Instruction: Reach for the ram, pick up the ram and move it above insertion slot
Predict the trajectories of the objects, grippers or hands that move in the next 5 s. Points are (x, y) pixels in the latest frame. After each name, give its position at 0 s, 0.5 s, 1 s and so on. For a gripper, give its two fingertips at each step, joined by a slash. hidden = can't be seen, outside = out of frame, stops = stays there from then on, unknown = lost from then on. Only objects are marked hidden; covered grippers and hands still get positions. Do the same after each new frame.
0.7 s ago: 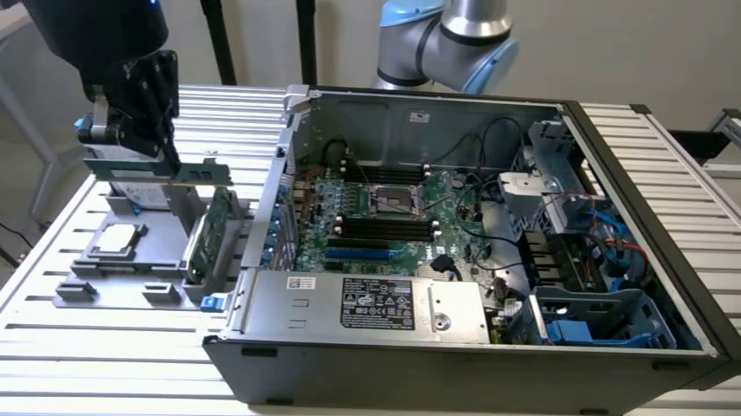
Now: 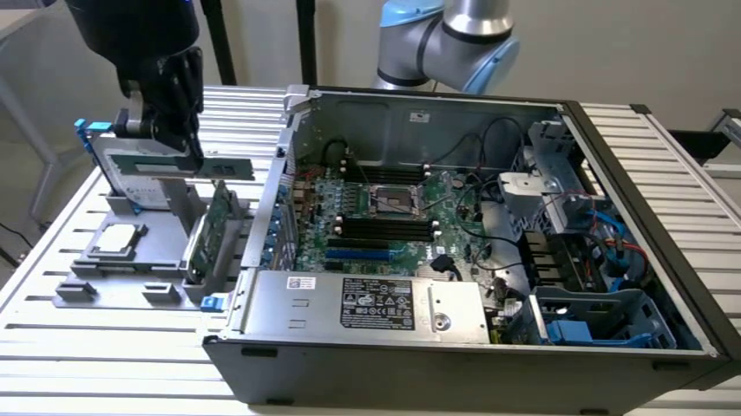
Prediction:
green RAM stick: (183, 166) (201, 163) (219, 159) (238, 157) (256, 154) (274, 151) (294, 149) (315, 147) (333, 144) (347, 139) (355, 131)
gripper: (202, 166)/(201, 168) (220, 163)/(219, 165) (238, 159)/(238, 162) (257, 157)/(256, 159) (275, 154)/(274, 156) (292, 151)/(292, 153) (311, 148)/(311, 151) (332, 147)/(332, 149) (352, 145)/(353, 148) (364, 140)/(364, 142) (369, 131)/(369, 133)

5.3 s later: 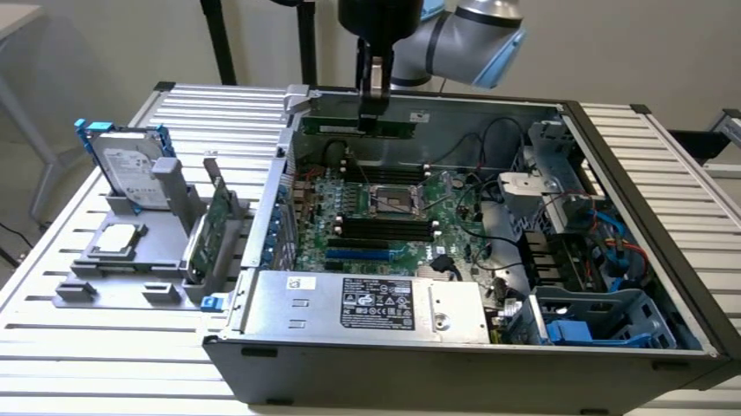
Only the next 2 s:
green RAM stick: (359, 127) (367, 127) (374, 127) (382, 126) (390, 126)
gripper: (373, 128)/(373, 130) (380, 125)/(380, 127) (388, 123)/(389, 125) (397, 123)/(397, 125) (403, 125)/(404, 127)

